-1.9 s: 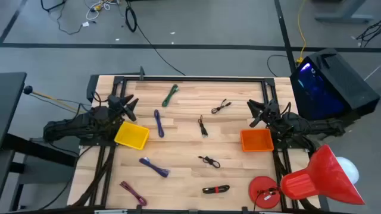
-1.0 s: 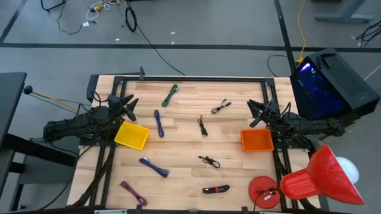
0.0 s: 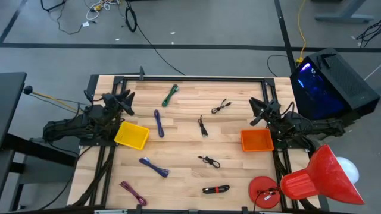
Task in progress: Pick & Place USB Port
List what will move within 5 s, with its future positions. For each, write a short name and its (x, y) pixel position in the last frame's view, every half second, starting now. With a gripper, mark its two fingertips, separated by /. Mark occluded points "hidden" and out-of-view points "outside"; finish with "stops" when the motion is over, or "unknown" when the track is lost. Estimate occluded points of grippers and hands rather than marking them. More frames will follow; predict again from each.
green cable bundle: (170, 95) (170, 95) (170, 95) (170, 95) (170, 95) (170, 95) (173, 95) (178, 90) (190, 97) (203, 108) (206, 109)
robot's left gripper: (131, 90)/(135, 92) (142, 90)/(145, 95) (153, 89)/(157, 94) (161, 93)/(164, 98) (167, 94)/(170, 99) (166, 95)/(170, 100) (167, 99)/(169, 103) (172, 90)/(172, 90) (188, 101)/(188, 101) (201, 112)/(201, 112) (201, 110)/(202, 112)
robot's right gripper: (249, 100)/(251, 98) (261, 100)/(261, 97) (227, 104)/(229, 100) (213, 112)/(214, 109) (213, 113)/(214, 109) (213, 112)/(214, 109) (213, 113)/(213, 110) (216, 109)/(217, 106) (213, 110)/(214, 105) (201, 114)/(202, 105) (198, 109)/(198, 108)

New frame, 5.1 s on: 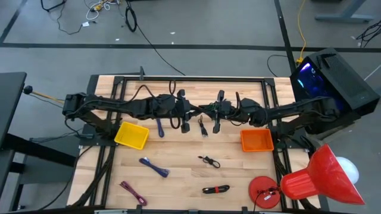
green cable bundle: (206, 109) (226, 109) (242, 110) hidden hidden hidden (254, 137) stops
robot's left gripper: (201, 109)/(202, 112) (194, 102)/(195, 105) (178, 105)/(179, 109) (175, 106)/(176, 110) (175, 107)/(176, 110) (175, 107)/(176, 110) (175, 107)/(176, 110) (175, 107)/(176, 110) (172, 107)/(174, 111) (166, 110)/(168, 113) (156, 114)/(158, 116)
robot's right gripper: (199, 108)/(199, 107) (211, 101)/(211, 100) (241, 114)/(241, 113) (254, 128)/(255, 127) (255, 134)/(256, 134) (255, 136)/(255, 136) (255, 137)/(255, 136) (252, 138)/(254, 135) (249, 134)/(251, 129) (240, 123)/(242, 118) (231, 115)/(233, 108)

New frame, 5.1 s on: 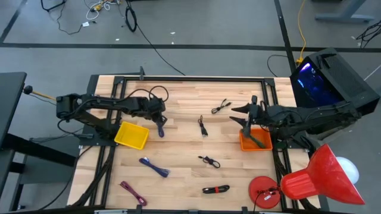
purple cable bundle: (159, 123) (159, 123) (159, 123) (164, 123) (165, 123) (165, 123) (166, 118) (184, 108) (195, 113) (197, 115) (199, 115)
robot's left gripper: (156, 114)/(159, 116) (155, 117)/(158, 119) (153, 121)/(159, 124) (160, 120)/(166, 123) (163, 121)/(169, 124) (162, 122)/(167, 124) (163, 121)/(163, 121) (189, 110)/(189, 110) (197, 114)/(198, 115) (200, 116)/(200, 116) (200, 117)/(201, 117)
robot's right gripper: (229, 117)/(231, 110) (228, 119)/(229, 112) (228, 120)/(229, 113) (228, 121)/(229, 113) (228, 121)/(229, 114) (228, 121)/(229, 114) (228, 120)/(230, 113) (221, 119)/(223, 111) (210, 117)/(211, 110) (202, 119)/(203, 111) (195, 114)/(196, 113)

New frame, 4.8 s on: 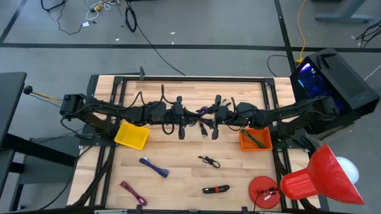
purple cable bundle: (198, 116) (199, 115) (223, 110) (247, 118) hidden hidden (257, 137) stops
robot's left gripper: (201, 117)/(201, 117) (200, 114)/(201, 118) (187, 103)/(191, 112) (183, 104)/(186, 112) stops
robot's right gripper: (195, 117)/(196, 111) (198, 111)/(198, 110) (221, 106)/(221, 105) (247, 122)/(247, 121) (254, 130)/(254, 130) (256, 136)/(256, 136) (253, 137)/(255, 133) (244, 119)/(247, 114) (228, 101)/(232, 96) (219, 110)/(222, 103) (220, 113)/(223, 106)

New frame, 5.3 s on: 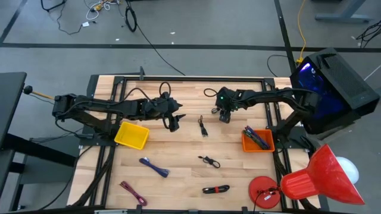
black USB cable: (221, 107) (221, 107) (220, 108) (217, 107) (213, 104) (209, 103) (204, 108) (198, 112) (196, 111) (188, 107) (171, 105)
robot's left gripper: (183, 106)/(186, 115) (183, 106)/(186, 115) (183, 106)/(186, 115) (183, 106)/(186, 115) (182, 105)/(185, 113) (192, 97)/(194, 106) (196, 105)/(196, 115) (197, 106)/(196, 116) (197, 111)/(197, 111) (194, 106)/(194, 106) (172, 109)/(172, 109)
robot's right gripper: (221, 113)/(223, 106) (220, 112)/(222, 105) (218, 114)/(221, 107) (220, 111)/(220, 111) (218, 107)/(218, 107) (209, 106)/(209, 106) (202, 110)/(202, 110) (194, 113)/(194, 113) (192, 113)/(192, 113) (194, 111)/(195, 104) (210, 99)/(212, 91)

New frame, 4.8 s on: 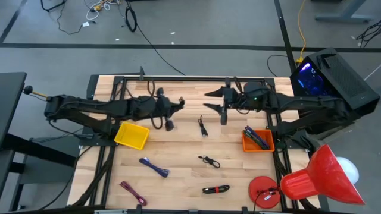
black USB cable: (180, 103) (155, 111) (140, 122) hidden hidden (135, 136) (135, 136) hidden (136, 136) stops
robot's left gripper: (183, 106)/(183, 106) (149, 116)/(149, 116) (130, 132)/(130, 132) (127, 135)/(127, 135) (125, 136)/(125, 136) (128, 133)/(128, 133) (127, 132)/(128, 134) (134, 134)/(135, 139) (148, 157)/(147, 162) (151, 160)/(148, 165) (152, 163)/(150, 168)
robot's right gripper: (204, 103)/(205, 95) (213, 96)/(215, 88) (215, 93)/(217, 86) (214, 97)/(216, 89) (213, 99)/(215, 92) (212, 102)/(214, 95) stops

